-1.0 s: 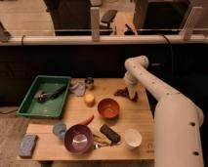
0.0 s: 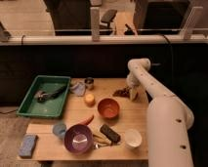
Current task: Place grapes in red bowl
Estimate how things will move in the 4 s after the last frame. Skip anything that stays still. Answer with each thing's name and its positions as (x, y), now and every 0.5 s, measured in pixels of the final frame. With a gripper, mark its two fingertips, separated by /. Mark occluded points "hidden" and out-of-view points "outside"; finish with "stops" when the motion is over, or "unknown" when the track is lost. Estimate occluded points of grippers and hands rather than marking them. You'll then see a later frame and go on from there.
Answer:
bunch of dark red grapes: (126, 94) (125, 92) (124, 91) (123, 89) (122, 88) (121, 87) (120, 85) (119, 84) (118, 82)
robot gripper: (132, 100)/(133, 95) (131, 98)/(132, 93) (130, 96)/(131, 91) (130, 94)/(129, 89) (129, 91)/(128, 87) (128, 89)/(126, 85) (127, 87)/(125, 83) (127, 85)/(124, 81) (126, 83)/(122, 78)

